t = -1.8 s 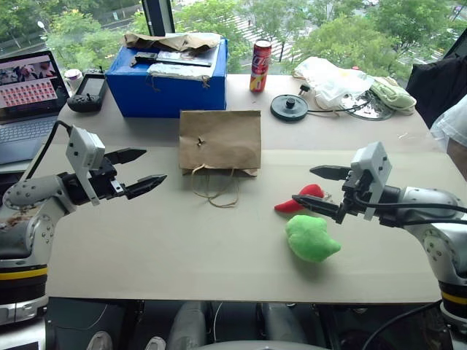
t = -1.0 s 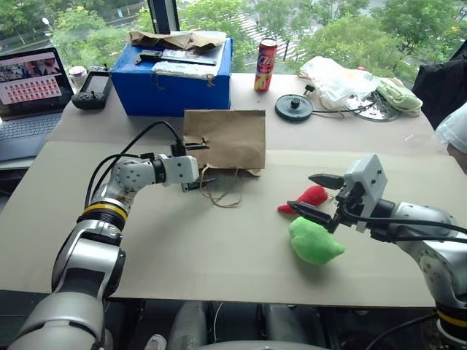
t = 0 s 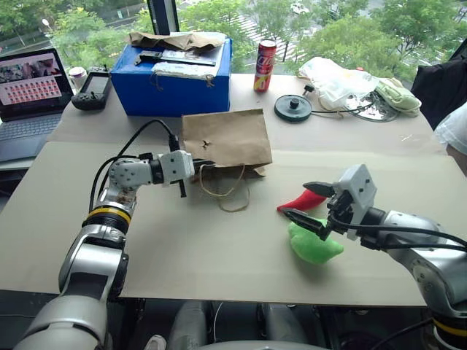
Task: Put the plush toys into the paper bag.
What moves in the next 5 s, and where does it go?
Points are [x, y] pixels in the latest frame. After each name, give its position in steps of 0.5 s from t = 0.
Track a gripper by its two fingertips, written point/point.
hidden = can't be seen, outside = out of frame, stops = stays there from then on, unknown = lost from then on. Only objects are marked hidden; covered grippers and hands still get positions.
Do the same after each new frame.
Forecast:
brown paper bag: [226, 144] [224, 157] [225, 159] [226, 160] [224, 157] [225, 154] [226, 153] stops
red chili plush toy: [302, 198] [302, 198] [302, 198] [302, 198] [302, 198] [302, 198] [302, 198] [300, 197] [290, 196] [285, 195] [280, 183]
left gripper: [215, 162]/[215, 165] [211, 166]/[211, 169] [214, 157]/[214, 161] [215, 147]/[215, 150] [208, 128]/[208, 132] [211, 139]/[211, 142] [215, 141]/[215, 144] stops
right gripper: [303, 185]/[281, 210] [260, 184]/[238, 208] [249, 185]/[237, 198] [239, 186]/[235, 191] [235, 189]/[231, 195] [251, 182]/[247, 187] [307, 187]/[293, 199] [317, 190]/[304, 206] [310, 195]/[305, 201] [309, 190]/[306, 194] [297, 167]/[295, 171]

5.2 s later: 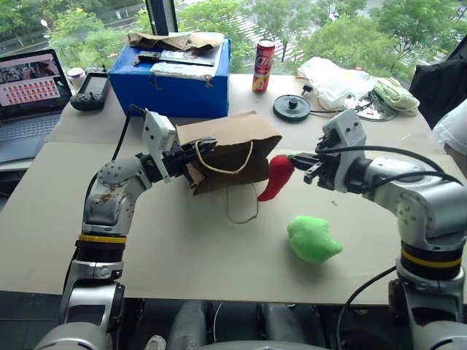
red chili plush toy: [278, 176] [277, 163] [281, 162] [271, 162] [271, 164] [252, 163] [232, 157] [230, 151] stops
left gripper: [217, 139]/[217, 143] [218, 139]/[218, 143] [218, 141]/[218, 144] [218, 142]/[218, 146] [218, 142]/[218, 146] [219, 142]/[219, 146] [221, 144]/[221, 147] [223, 146]/[223, 149] [222, 147]/[222, 151] stops
right gripper: [291, 156]/[290, 160] [293, 144]/[293, 147] [300, 144]/[298, 147] [293, 148]/[292, 152] [294, 155]/[293, 159] [273, 156]/[272, 161] [251, 151]/[251, 156] [243, 145]/[245, 151] [245, 148]/[240, 154] [307, 193]/[290, 204] [320, 226]/[304, 243]

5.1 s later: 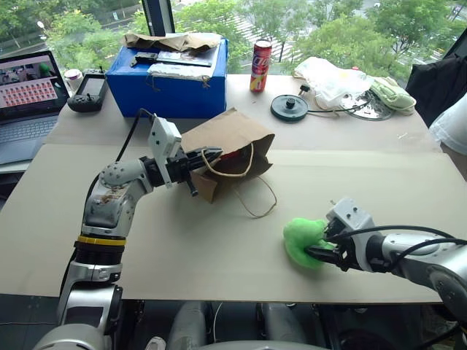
brown paper bag: [228, 153] [228, 153] [228, 153] [227, 154] [227, 154] [227, 155] [235, 156] [249, 158] [255, 164] [257, 169] [259, 168]
green plush toy: [308, 242] [283, 212] [255, 177] [239, 166] [232, 166] [224, 166] hidden hidden hidden hidden hidden
left gripper: [222, 149]/[222, 153] [222, 149]/[222, 153] [223, 149]/[223, 152] [224, 149]/[224, 152] [225, 150]/[225, 153] [225, 151]/[225, 154] [236, 143]/[236, 146] [253, 129]/[253, 133] [266, 131]/[266, 135] [251, 139]/[251, 143] [234, 136]/[241, 146]
right gripper: [319, 231]/[304, 249] [290, 207]/[281, 216] [260, 172]/[253, 179] [246, 169]/[240, 178] [243, 180]/[235, 192] [239, 190]/[231, 205] [249, 180]/[244, 192] [272, 155]/[269, 162] [278, 142]/[277, 146] [261, 151]/[259, 155] [273, 147]/[263, 162]

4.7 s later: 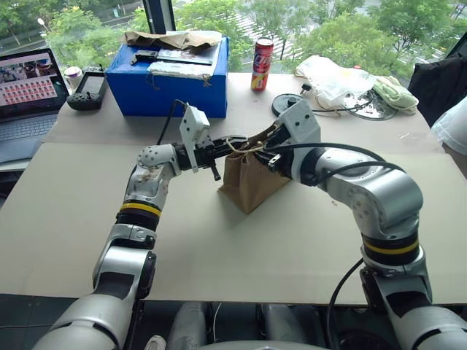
brown paper bag: [256, 168] [261, 167] [263, 166] [263, 166] [263, 163] [262, 158] [259, 155] [258, 154] [251, 151] [234, 153] [232, 177]
green plush toy: hidden hidden [258, 174] [257, 173] [257, 172] [253, 163] [252, 160] [252, 159] [245, 156] hidden hidden
left gripper: [247, 139]/[247, 142] [226, 134]/[237, 148] [212, 139]/[230, 160] [215, 156]/[230, 177] [228, 166]/[241, 190] [235, 169]/[252, 187] [236, 168]/[246, 175] [237, 166]/[241, 169] [230, 161]/[233, 164] [207, 159]/[209, 162] [201, 179]/[203, 183]
right gripper: [258, 149]/[255, 154] [284, 145]/[268, 167] [292, 149]/[275, 175] [275, 171]/[268, 184] [258, 178]/[254, 183] [249, 168]/[245, 172] [248, 168]/[245, 173] [254, 166]/[251, 170] [270, 157]/[268, 161] [297, 155]/[295, 158] [314, 160]/[313, 163]

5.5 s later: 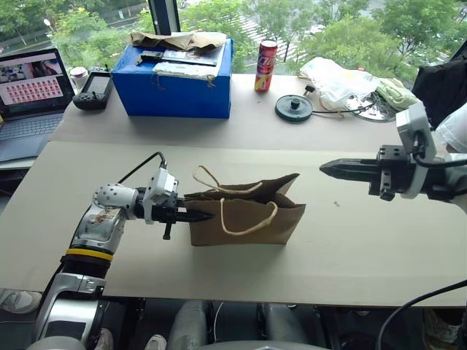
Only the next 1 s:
left gripper: [212, 211]/[215, 217] [202, 187]/[207, 226] [174, 147]/[175, 179]
right gripper: [320, 166]/[320, 169] [315, 175]/[314, 178] [317, 188]/[315, 190]

